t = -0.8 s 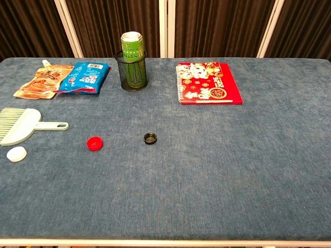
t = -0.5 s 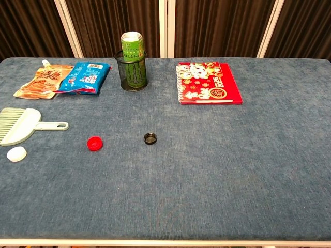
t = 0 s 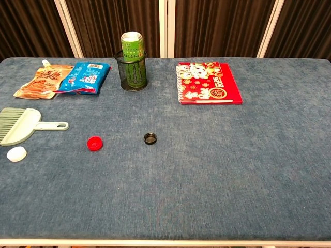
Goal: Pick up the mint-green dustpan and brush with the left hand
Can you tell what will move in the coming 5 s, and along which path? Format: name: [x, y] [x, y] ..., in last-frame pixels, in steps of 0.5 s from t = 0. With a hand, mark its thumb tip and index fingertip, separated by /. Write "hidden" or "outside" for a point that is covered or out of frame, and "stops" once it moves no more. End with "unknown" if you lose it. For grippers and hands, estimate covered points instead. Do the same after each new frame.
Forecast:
mint-green hand brush: [27, 126] [27, 126] [27, 126] [27, 126] [27, 126] [25, 127] [23, 119] [21, 112] [21, 126] [50, 130] [97, 120]
red bottle cap: [95, 144] [95, 144] [95, 144] [95, 144] [95, 144] [95, 144] [95, 144] [95, 144] [95, 144] [95, 144] [103, 144]
left robot hand: outside outside [62, 124]/[73, 101] [58, 134]/[67, 115] [58, 134]/[65, 120] [55, 135]/[60, 123] [55, 119]/[59, 106] [51, 102]/[53, 89] [44, 104]/[42, 94] [71, 104]/[68, 95] [117, 94]/[115, 84]

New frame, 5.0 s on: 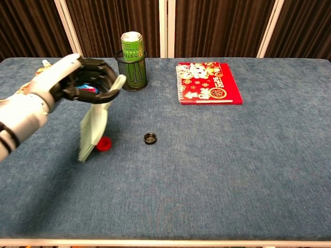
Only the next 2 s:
mint-green hand brush: [97, 120] [133, 117] [148, 106] [106, 116] [72, 124]
red bottle cap: [103, 144] [127, 148] [140, 150] stops
left robot hand: [117, 94]/[115, 84] [158, 89]/[155, 81] [174, 78]/[171, 68] [127, 100]/[135, 74] [90, 119]/[105, 79]

